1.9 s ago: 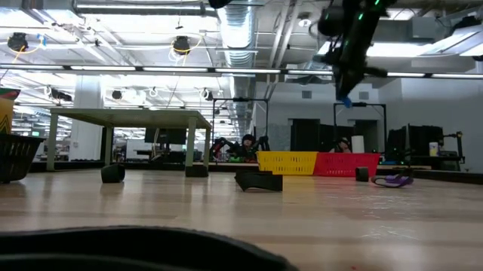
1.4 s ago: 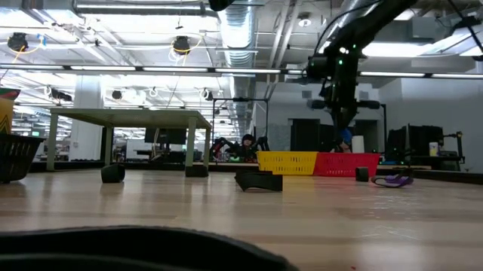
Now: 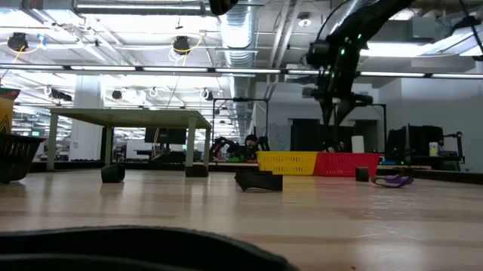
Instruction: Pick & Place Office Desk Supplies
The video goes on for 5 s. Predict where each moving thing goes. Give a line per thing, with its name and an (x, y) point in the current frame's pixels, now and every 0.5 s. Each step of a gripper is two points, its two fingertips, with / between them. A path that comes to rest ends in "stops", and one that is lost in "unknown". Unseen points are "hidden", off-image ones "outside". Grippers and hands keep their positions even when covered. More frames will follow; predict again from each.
purple scissors: (394, 180) (394, 180) (394, 180) (394, 180) (394, 180) (369, 144) (339, 99) (312, 58) (340, 126) (346, 148) hidden
robot's right gripper: (325, 124)/(334, 124) (329, 66)/(336, 70) (362, 114)/(370, 112) (387, 163)/(400, 162) (389, 182)/(401, 180) (389, 185)/(392, 184) (348, 109)/(348, 109) (315, 53)/(315, 53) (340, 119)/(340, 119) (346, 144)/(346, 144) (339, 130)/(347, 130)

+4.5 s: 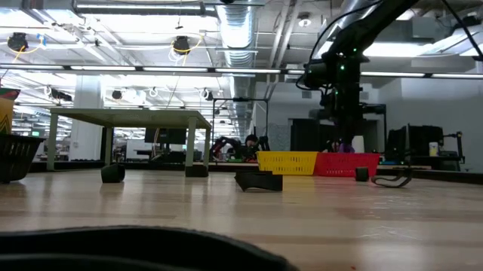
small lime green item: hidden hidden hidden hidden hidden hidden hidden (414, 133) (324, 74) (338, 112) (361, 147)
robot's right gripper: (346, 144)/(346, 144) (339, 130)/(347, 130) (348, 67)/(355, 71) (432, 132)/(439, 128) outside outside outside (391, 99)/(391, 99) (312, 71)/(312, 71) (333, 108)/(333, 108) (347, 141)/(347, 141)

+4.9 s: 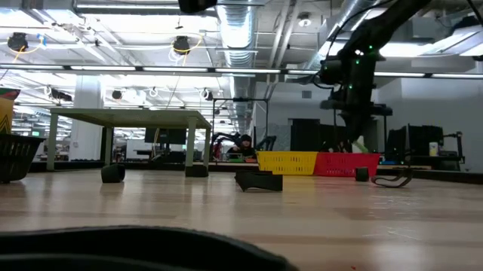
black strap loop: (112, 174) (112, 174) (112, 174) (112, 174) (112, 174) (112, 174) (112, 174) (112, 174) (112, 174) (115, 174) (125, 175)
robot's left gripper: outside outside outside outside outside (97, 38)/(90, 22) (140, 51)/(136, 39) (127, 116)/(118, 108) (117, 159)/(106, 156) (120, 175)/(114, 175) (135, 156)/(135, 156)
robot's right gripper: (351, 141)/(351, 141) (340, 139)/(343, 140) (323, 123)/(332, 126) (324, 70)/(328, 78) outside/(346, 19) outside outside outside outside stops

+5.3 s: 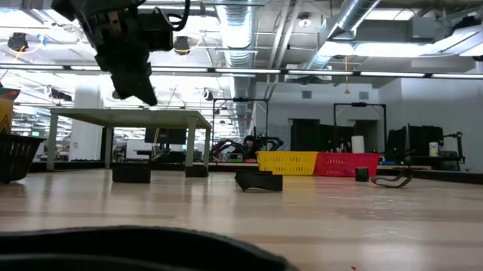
black strap loop: (131, 175) (131, 175) (131, 175) (188, 73) hidden hidden (303, 1) (296, 34) (288, 87) (282, 123) (278, 143)
robot's left gripper: (154, 105)/(154, 105) (132, 142)/(121, 136) (138, 185)/(130, 185) (194, 87)/(194, 87) outside outside outside (299, 24)/(299, 24) (294, 75)/(294, 75) (292, 126)/(292, 126) (284, 141)/(284, 141)

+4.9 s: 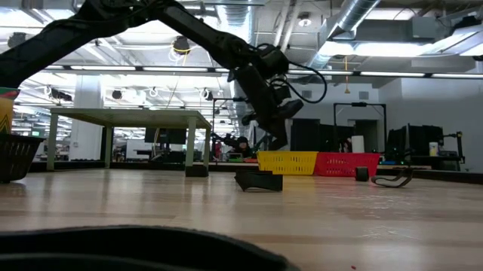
black strap loop: (196, 171) (196, 171) (196, 171) (196, 171) (196, 171) (196, 171) (196, 171) (197, 171) (208, 170) (258, 120) (305, 76)
robot's left gripper: (286, 140)/(286, 140) (282, 141)/(283, 141) (279, 135)/(288, 134) (283, 65)/(287, 60) (210, 73)/(197, 71) (222, 140)/(201, 142) (220, 156)/(201, 157) (203, 170)/(183, 171) (211, 175)/(207, 176) (244, 155)/(244, 155) (304, 66)/(304, 66)

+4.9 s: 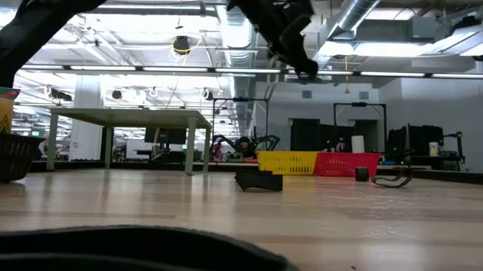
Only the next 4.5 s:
black strap loop: (306, 71) (300, 96) (294, 121) (289, 136) (285, 141) (285, 142) hidden hidden hidden hidden
robot's left gripper: (311, 73)/(311, 73) (284, 62)/(284, 62) (292, 117)/(292, 117) (292, 138)/(292, 138) (288, 142)/(289, 142) (286, 142)/(292, 141) (290, 121)/(297, 118) (278, 61)/(279, 54) (249, 103)/(247, 97) (254, 161)/(252, 164)

